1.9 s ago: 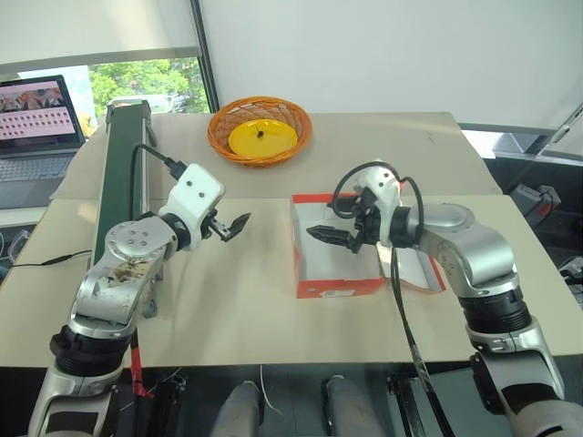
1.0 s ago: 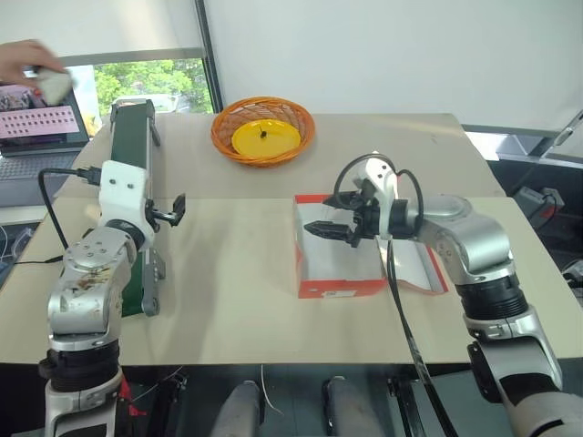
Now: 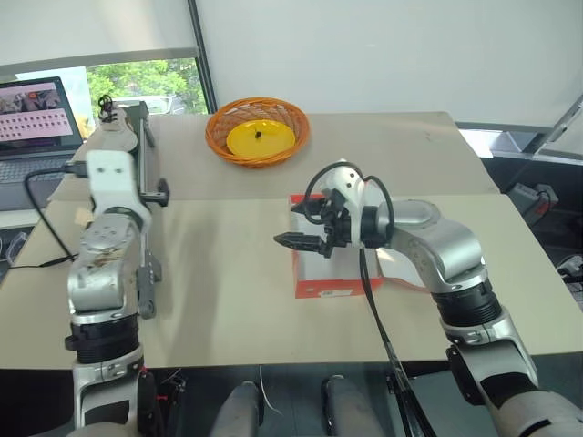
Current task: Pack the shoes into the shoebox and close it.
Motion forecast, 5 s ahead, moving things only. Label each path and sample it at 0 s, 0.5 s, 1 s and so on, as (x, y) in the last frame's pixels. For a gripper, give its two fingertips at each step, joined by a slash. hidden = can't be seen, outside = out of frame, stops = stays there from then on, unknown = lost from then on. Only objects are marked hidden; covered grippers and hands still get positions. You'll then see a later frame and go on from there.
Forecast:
white sneaker with brown laces: (118, 130) (122, 153) (114, 180) (116, 208) (180, 137) (302, 115) (306, 123) (320, 171) (333, 218) (348, 237) (359, 241)
left gripper: (164, 178)/(123, 179) (128, 205)/(88, 208) (127, 187)/(91, 188) (120, 209)/(105, 206) (179, 146)/(164, 147) (292, 127)/(280, 127) (295, 137)/(276, 142) (278, 148)/(257, 155) (262, 159)/(239, 167) (255, 164)/(231, 172) (244, 162)/(221, 171)
right gripper: (273, 239)/(291, 208) (254, 217)/(271, 188) (261, 217)/(279, 189) (264, 216)/(283, 188) (262, 191)/(284, 174) (299, 119)/(310, 125) (304, 127)/(314, 128) (318, 173)/(327, 169) (331, 218)/(339, 209) (345, 235)/(353, 224) (347, 239)/(354, 221)

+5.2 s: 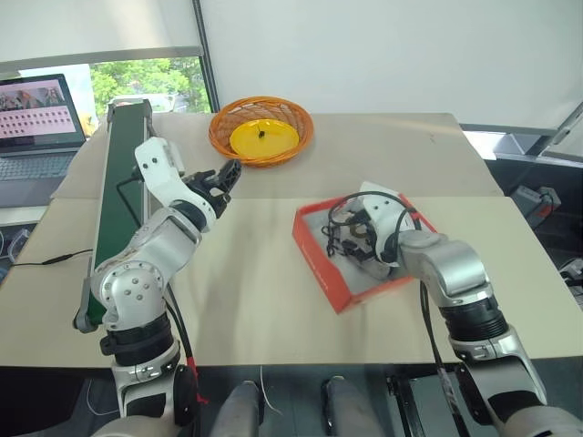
white sneaker with brown laces: hidden hidden hidden hidden (127, 108) (124, 113) (120, 124) (118, 146) (116, 171) (122, 188) (189, 164)
left gripper: (238, 160)/(214, 170) (234, 165)/(209, 174) (180, 184)/(148, 187) (156, 186)/(119, 190) (136, 192)/(98, 196) (132, 195)/(93, 198) (138, 198)/(99, 200) (132, 203)/(93, 206) (125, 206)/(89, 211) (142, 196)/(112, 197) (187, 173)/(173, 172)
right gripper: (344, 242)/(351, 218) (321, 192)/(353, 173) (285, 197)/(306, 174) (272, 205)/(292, 179) (259, 217)/(277, 190) (256, 220)/(275, 193) (258, 220)/(276, 191) (254, 222)/(273, 194) (254, 227)/(274, 199) (259, 226)/(279, 199) (265, 202)/(285, 184)

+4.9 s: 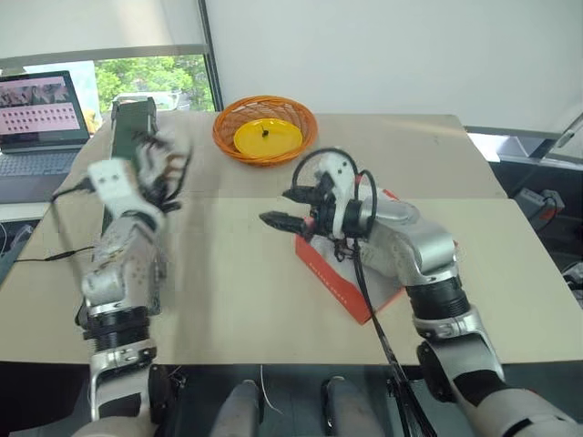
white sneaker with brown laces: (164, 171) (291, 137) (299, 150) (298, 152) (332, 180) (339, 241) (358, 237) (355, 250) (348, 262) (353, 261) (355, 260)
left gripper: (165, 178)/(150, 177) (278, 156)/(263, 155) (289, 168)/(272, 166) (297, 171)/(261, 171) (247, 176)/(219, 174) (275, 226)/(251, 204) (284, 249)/(263, 224) (288, 255)/(267, 229) (290, 259)/(270, 231) (294, 265)/(277, 236) (309, 258)/(295, 225)
right gripper: (259, 216)/(281, 193) (289, 147)/(302, 146) (305, 137)/(313, 140) (305, 141)/(314, 145) (330, 169)/(343, 161) (332, 228)/(343, 217) (349, 222)/(358, 211) (344, 240)/(352, 227) (338, 256)/(347, 242) (371, 238)/(378, 225) (417, 273)/(432, 269)

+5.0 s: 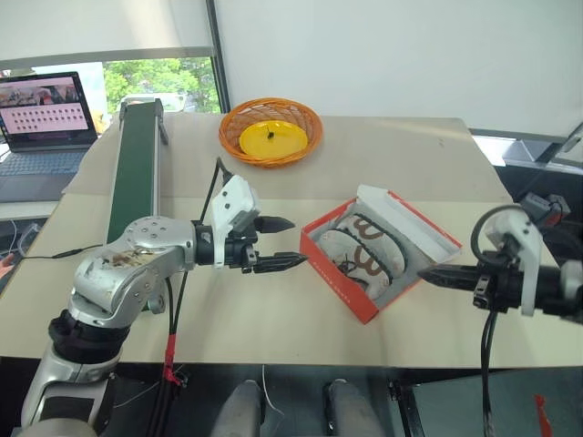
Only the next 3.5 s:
white sneaker with brown laces: (373, 243) (360, 240) (362, 240) (358, 242) (357, 242) hidden hidden hidden
white sneaker with brown laces: (355, 260) (343, 259) (344, 259) (340, 260) (339, 260) hidden hidden hidden
red shoebox with hinged lid: (374, 253) (363, 250) (363, 250) (367, 237) (356, 244) (349, 257) stops
left gripper: (309, 258)/(295, 225) (306, 256)/(293, 222) (300, 251)/(284, 219) (304, 251)/(288, 218) (306, 250)/(291, 218) (307, 250)/(291, 218) (304, 250)/(286, 219) (291, 248)/(275, 218)
right gripper: (417, 273)/(432, 269) (445, 290)/(455, 293) (418, 262)/(428, 263) (423, 239)/(432, 239) (391, 224)/(401, 224) (329, 234)/(339, 230) (325, 239)/(334, 231) (348, 278)/(359, 242)

